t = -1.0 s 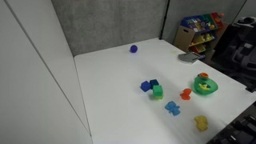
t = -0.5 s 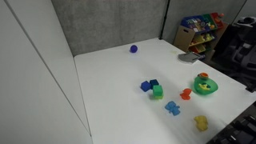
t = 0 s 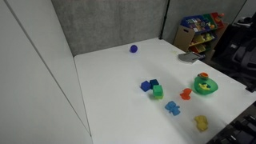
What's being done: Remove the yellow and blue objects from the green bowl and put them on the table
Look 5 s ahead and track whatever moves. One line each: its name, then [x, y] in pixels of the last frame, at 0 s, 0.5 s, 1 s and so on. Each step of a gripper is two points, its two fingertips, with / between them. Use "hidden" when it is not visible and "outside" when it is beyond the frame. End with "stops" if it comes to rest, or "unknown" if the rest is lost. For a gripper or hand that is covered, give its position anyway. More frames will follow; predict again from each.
gripper: [249, 52]/[232, 54] [235, 57]/[222, 60] [226, 61]/[215, 66] [221, 67]/[210, 71] [219, 67]/[208, 71] [218, 75]/[206, 78] [214, 80]/[203, 82] [212, 84]/[202, 85] [210, 86]/[200, 87] [209, 88]/[201, 88] [208, 87]/[202, 87]

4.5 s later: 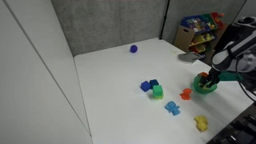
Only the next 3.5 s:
yellow spiky toy: [204, 86] [203, 85] [201, 83] [197, 76] [183, 79] [169, 86] [166, 86] [166, 86]
dark teal-blue toy: [206, 84] [204, 82] [203, 80] [199, 72] [189, 76] [182, 85] stops
gripper: [209, 88]/[201, 88] [207, 87]/[202, 87] [206, 83]/[201, 83] [203, 74]/[198, 74] [196, 73]/[190, 74] [199, 73]/[190, 75] [208, 69]/[198, 72] [222, 60]/[210, 64]

